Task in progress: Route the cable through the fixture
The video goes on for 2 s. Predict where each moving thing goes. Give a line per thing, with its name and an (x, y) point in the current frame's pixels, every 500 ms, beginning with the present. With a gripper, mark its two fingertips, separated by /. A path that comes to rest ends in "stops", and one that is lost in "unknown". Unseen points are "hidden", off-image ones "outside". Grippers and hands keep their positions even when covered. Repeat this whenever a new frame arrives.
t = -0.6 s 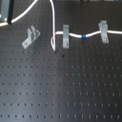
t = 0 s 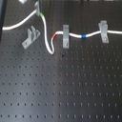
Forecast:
robot gripper: (38, 16)/(40, 14) (33, 20)/(35, 19) (28, 21)/(31, 20) (27, 23)/(29, 21) (26, 24)/(28, 22)

